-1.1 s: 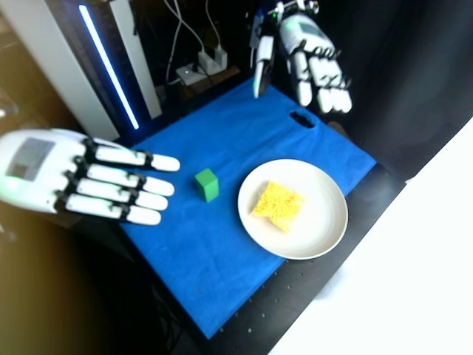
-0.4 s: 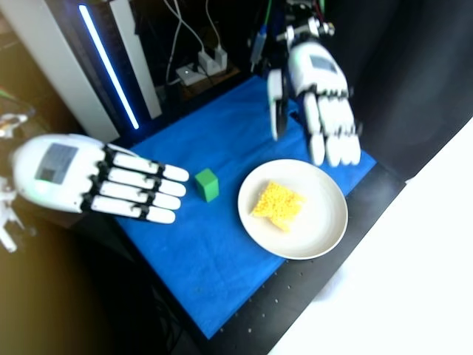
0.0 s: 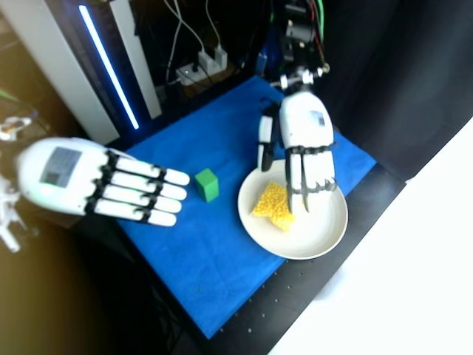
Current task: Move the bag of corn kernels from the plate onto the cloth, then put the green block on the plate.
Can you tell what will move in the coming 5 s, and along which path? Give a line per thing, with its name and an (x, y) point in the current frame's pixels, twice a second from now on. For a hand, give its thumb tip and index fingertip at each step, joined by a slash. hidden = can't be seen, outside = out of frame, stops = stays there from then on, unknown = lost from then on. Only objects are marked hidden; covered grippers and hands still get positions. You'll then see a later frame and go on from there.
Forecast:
bag of yellow corn kernels: (279, 205) (280, 203) (272, 178) (265, 133) (254, 126) (242, 130) (232, 132) stops
white round plate: (293, 209) (292, 206) (286, 197) stops
left robot hand: (151, 169)/(188, 179) (152, 167)/(188, 178) (151, 168)/(188, 179) (151, 168)/(188, 179) (166, 168)/(203, 175) (185, 167)/(223, 170) (200, 168)/(236, 166) (201, 172)/(224, 165) (215, 158)/(234, 148) (261, 167)/(283, 159) (280, 172)/(307, 166)
right robot hand: (263, 169)/(294, 212) (266, 181)/(296, 224) (267, 170)/(288, 197) (263, 121)/(286, 141) (257, 103)/(288, 122) (251, 92)/(292, 111) (247, 83)/(297, 102) (254, 82)/(306, 98) (257, 82)/(309, 97) (256, 84)/(307, 98) (254, 86)/(304, 101)

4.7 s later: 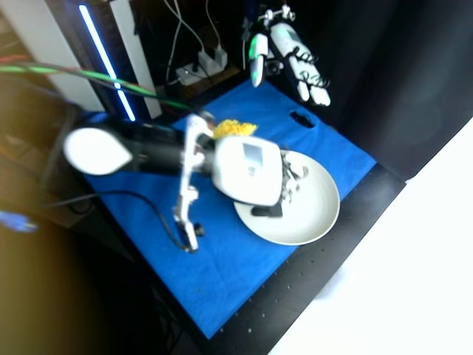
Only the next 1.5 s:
left robot hand: (282, 177)/(304, 172) (278, 168)/(310, 162) (258, 155)/(297, 146) (188, 129)/(229, 114)
right robot hand: (256, 85)/(305, 100) (253, 87)/(302, 102) (253, 86)/(303, 100) (260, 75)/(313, 84)

